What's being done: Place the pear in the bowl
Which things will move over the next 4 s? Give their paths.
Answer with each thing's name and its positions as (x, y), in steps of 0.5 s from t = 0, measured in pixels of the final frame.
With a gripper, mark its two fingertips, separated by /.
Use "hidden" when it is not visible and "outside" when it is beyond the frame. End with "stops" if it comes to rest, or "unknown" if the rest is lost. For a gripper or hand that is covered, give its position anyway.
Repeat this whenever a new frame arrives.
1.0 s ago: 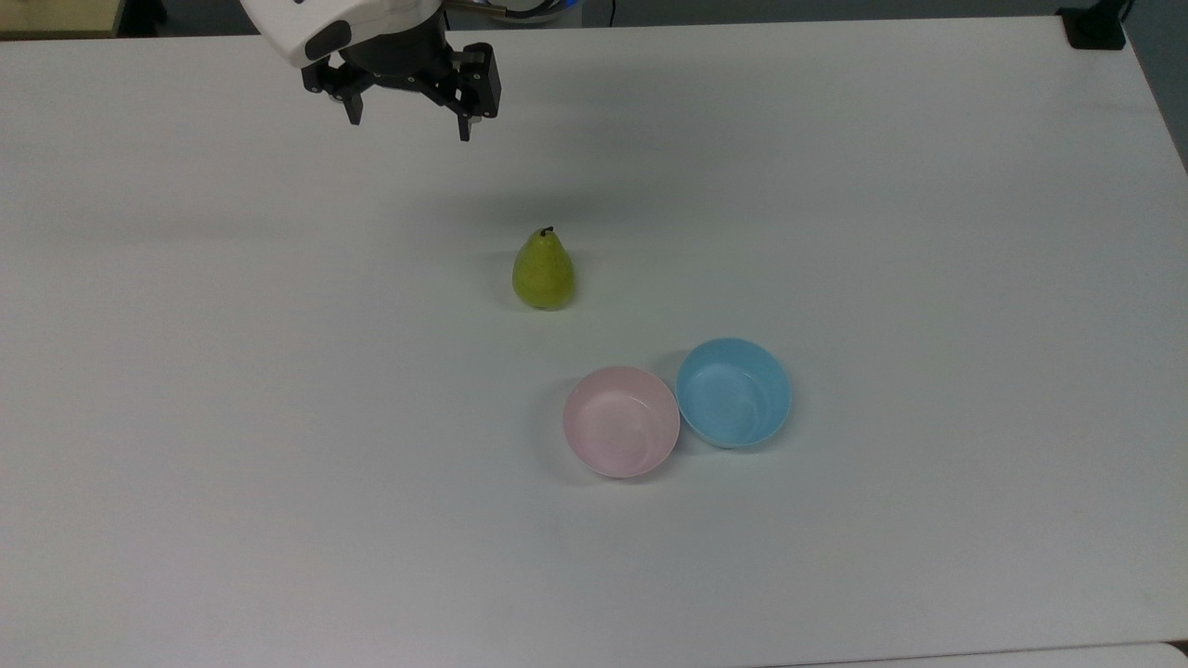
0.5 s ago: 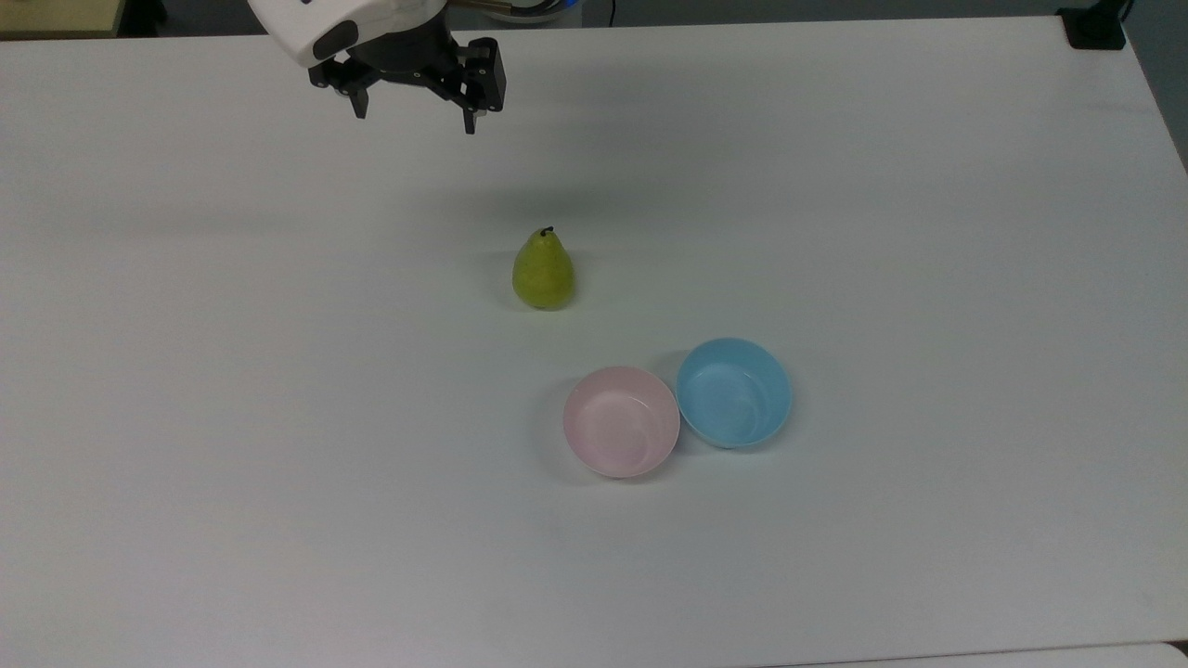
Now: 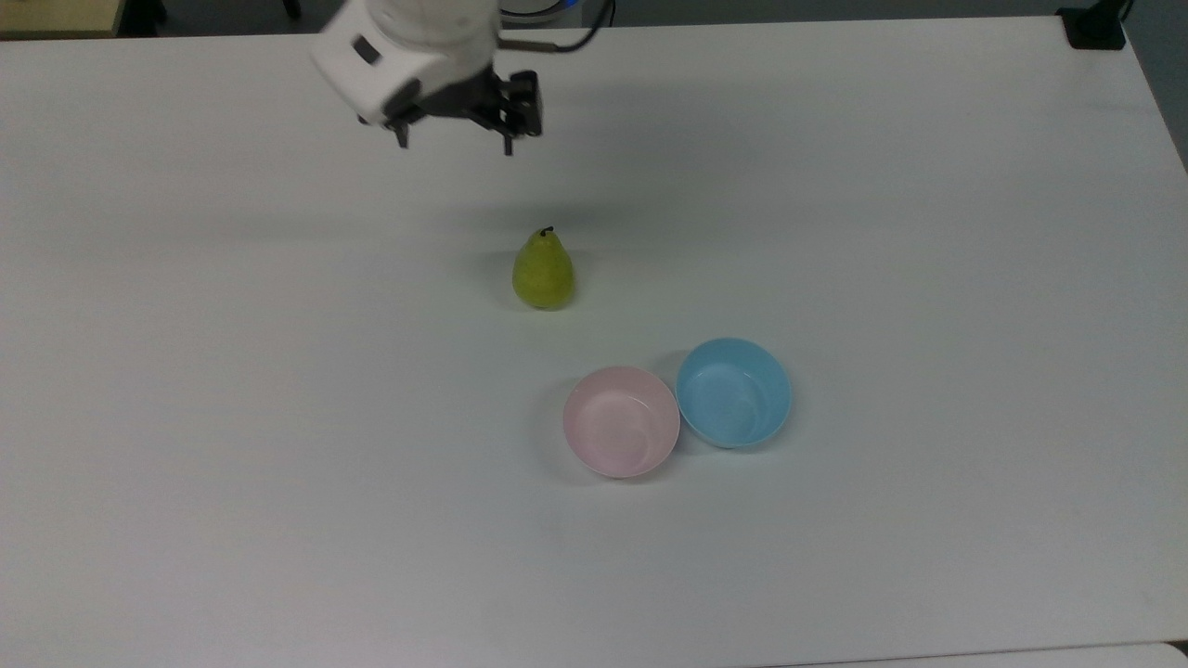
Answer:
green pear: (544, 273) (544, 273) (544, 273) (547, 272) (561, 262) (585, 371) (623, 412) (616, 410) (558, 396)
pink bowl: (622, 421) (622, 421) (622, 421) (622, 421) (622, 421) (622, 421) (622, 421) (622, 421) (569, 398)
gripper: (413, 146)/(508, 153) (493, 247)/(577, 243) (508, 283)/(584, 278) (522, 284)/(574, 280) (534, 255)/(594, 252) (555, 374)/(617, 380) (602, 420)/(659, 426) (604, 425)/(667, 431) (510, 394)/(582, 402)

